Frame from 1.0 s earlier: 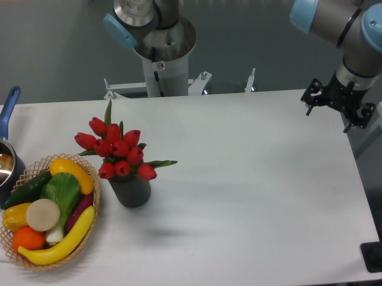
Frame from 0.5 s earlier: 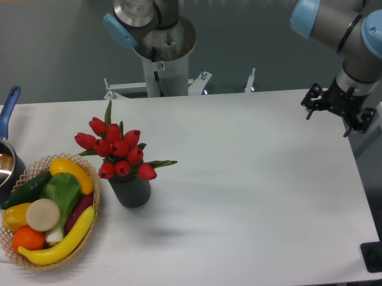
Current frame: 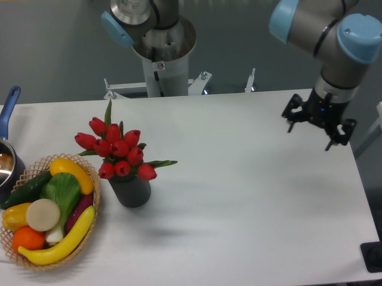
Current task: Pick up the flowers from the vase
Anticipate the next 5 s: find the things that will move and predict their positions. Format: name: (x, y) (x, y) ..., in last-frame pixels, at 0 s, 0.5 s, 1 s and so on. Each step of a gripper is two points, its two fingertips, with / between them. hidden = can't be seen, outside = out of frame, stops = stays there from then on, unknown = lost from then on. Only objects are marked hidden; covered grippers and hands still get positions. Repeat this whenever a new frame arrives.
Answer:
red tulip bouquet: (120, 153) (120, 153) (120, 153) (119, 153) (116, 155) (106, 147) (102, 141) (109, 129) (116, 115) (127, 99) (173, 94)
gripper: (327, 146)/(292, 130) (265, 179)/(230, 160) (183, 165)/(156, 142) (139, 161)/(116, 134) (128, 168)/(106, 140) (112, 153)/(111, 153) (108, 147)/(108, 147) (111, 141)/(111, 141) (117, 125)/(117, 125) (126, 107)/(126, 107) (154, 97)/(154, 97)

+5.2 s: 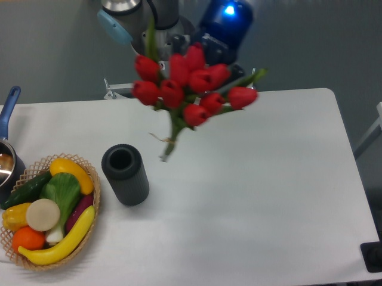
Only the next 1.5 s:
red tulip bouquet: (189, 93) (235, 119) (268, 143) (259, 153)
gripper: (187, 103)/(187, 103) (245, 130)/(245, 130) (266, 142)/(266, 142) (262, 141)/(262, 141)

